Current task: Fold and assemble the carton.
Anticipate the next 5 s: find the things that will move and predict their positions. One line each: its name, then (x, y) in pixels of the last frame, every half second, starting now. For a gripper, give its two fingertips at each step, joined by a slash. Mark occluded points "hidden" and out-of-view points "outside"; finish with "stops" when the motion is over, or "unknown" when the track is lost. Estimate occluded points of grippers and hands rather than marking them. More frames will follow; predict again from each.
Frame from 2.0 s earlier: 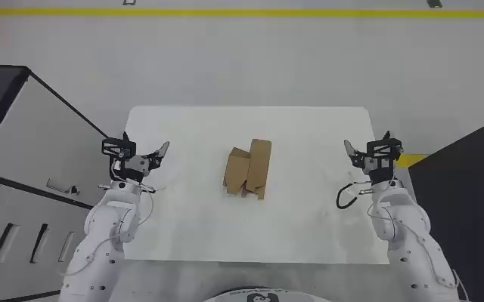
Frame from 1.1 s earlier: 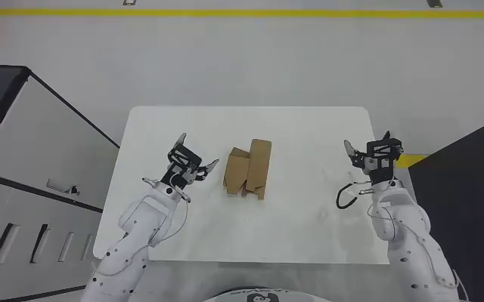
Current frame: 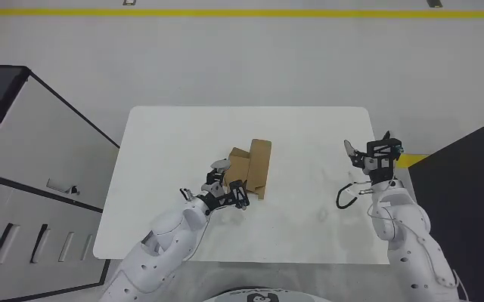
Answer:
left gripper: (228, 161)/(241, 185) (232, 165)/(245, 183) (231, 168)/(245, 184) (231, 170)/(242, 189) (231, 171)/(240, 190) (231, 171)/(239, 190) (232, 173)/(238, 188) (234, 177)/(237, 185) (236, 178)/(238, 184) stops

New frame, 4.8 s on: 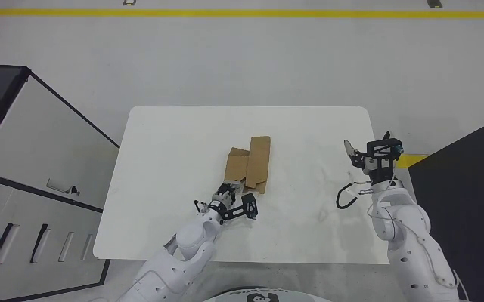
brown cardboard carton: (247, 166) (252, 165) (257, 166) (262, 167) (265, 169) (266, 173) (269, 177) (273, 184) (275, 182) (277, 181) (278, 184)
left gripper: (236, 181)/(237, 184) (240, 172)/(241, 176) (245, 170)/(245, 174) (249, 169)/(249, 173) (252, 169)/(253, 173) (252, 172)/(253, 176) (253, 176)/(254, 179) (257, 181)/(258, 184) stops
right gripper: (345, 140)/(389, 131) (345, 140)/(389, 131) (341, 147)/(380, 130) (336, 156)/(370, 130) (331, 166)/(359, 135) (325, 175)/(340, 145) (320, 177)/(323, 154) (321, 168)/(312, 157) (326, 162)/(313, 157) (326, 160)/(312, 160) (324, 159)/(309, 164)

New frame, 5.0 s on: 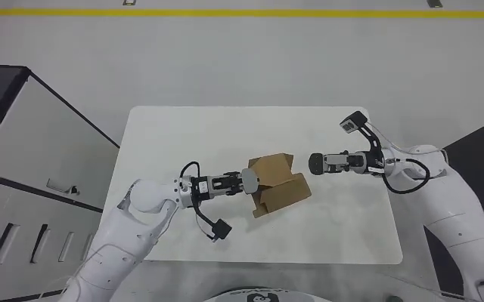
brown cardboard carton: (278, 184) (283, 183) (286, 186) (288, 187) (289, 189) (288, 191) (287, 189) (291, 187) (294, 183) (296, 177) (298, 169)
left gripper: (258, 180)/(259, 183) (259, 178)/(259, 181) (261, 180)/(262, 183) (262, 181)/(263, 184) (262, 183)/(263, 186) (264, 184)/(265, 187) (264, 182)/(265, 185) (265, 182)/(267, 185) (259, 178)/(265, 184) (252, 173)/(262, 181) (246, 166)/(258, 178)
right gripper: (324, 159)/(309, 164) (323, 158)/(307, 166) (320, 161)/(304, 168) (316, 165)/(302, 172) (310, 169)/(299, 175) (302, 170)/(296, 176) (295, 171)/(293, 175) (292, 172)/(291, 175) (294, 169)/(294, 172) (299, 164)/(298, 167) (303, 158)/(302, 161)

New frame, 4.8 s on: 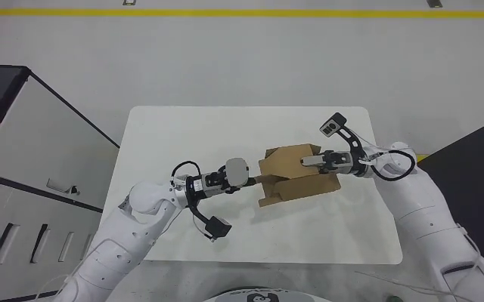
brown cardboard carton: (297, 174) (299, 163) (298, 154) (296, 150) (295, 151) (298, 152) (298, 155) (296, 156) (295, 158) (290, 159) (288, 161)
left gripper: (247, 169)/(261, 180) (243, 163)/(253, 175) (242, 158)/(248, 172) (247, 158)/(250, 169) (247, 158)/(250, 172) (238, 152)/(243, 181) (234, 148)/(245, 195) (237, 154)/(248, 202) (243, 153)/(253, 199) (254, 158)/(262, 206) (261, 163)/(268, 212)
right gripper: (301, 162)/(300, 165) (305, 152)/(304, 155) (306, 144)/(304, 147) (301, 141)/(300, 145) (299, 142)/(298, 146) (301, 144)/(300, 148) (300, 147)/(299, 151) (299, 149)/(299, 153) (299, 151)/(298, 155) (292, 152)/(291, 156) (290, 152)/(290, 156)

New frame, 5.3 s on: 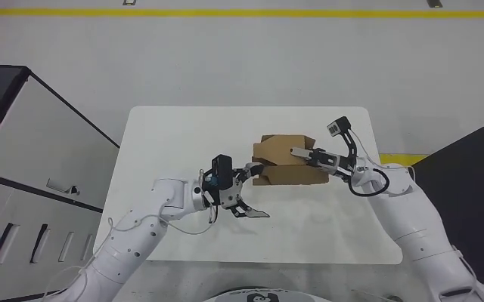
brown cardboard carton: (288, 160) (288, 160) (287, 160) (290, 161) (294, 161) (295, 163) (293, 164) (290, 170) (288, 176) (288, 177) (288, 181)
left gripper: (265, 167)/(270, 217) (270, 173)/(273, 224) (278, 177)/(279, 228) (275, 172)/(276, 223) (267, 168)/(271, 218) (267, 168)/(270, 217) (265, 167)/(269, 216) (263, 162)/(268, 212) (264, 160)/(268, 210) (261, 158)/(265, 207) (258, 155)/(263, 204)
right gripper: (290, 151)/(290, 155) (289, 150)/(289, 154) (288, 151)/(287, 154) (291, 151)/(290, 155) (296, 152)/(296, 155) (299, 154)/(298, 158) (299, 155)/(299, 159) (296, 162)/(296, 165) (293, 172)/(292, 175) (292, 175)/(291, 178) (292, 178)/(291, 181)

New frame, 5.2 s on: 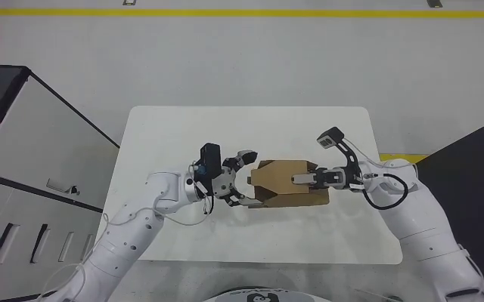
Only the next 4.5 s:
brown cardboard carton: (289, 183) (291, 178) (293, 177) (294, 176) (297, 174) (296, 175) (299, 175) (298, 176) stops
left gripper: (257, 154)/(262, 203) (256, 158)/(262, 208) (257, 160)/(263, 210) (258, 161)/(264, 211) (259, 161)/(265, 210) (263, 162)/(268, 211) (268, 162)/(271, 214) (275, 164)/(277, 218) (280, 162)/(282, 215) (273, 158)/(276, 210)
right gripper: (292, 179)/(291, 182) (296, 174)/(295, 177) (296, 173)/(296, 176) (297, 172)/(296, 175) (300, 169)/(299, 172) (297, 169)/(297, 172) (295, 170)/(295, 173) (294, 171)/(293, 174) (294, 171)/(293, 174) (297, 168)/(296, 171)

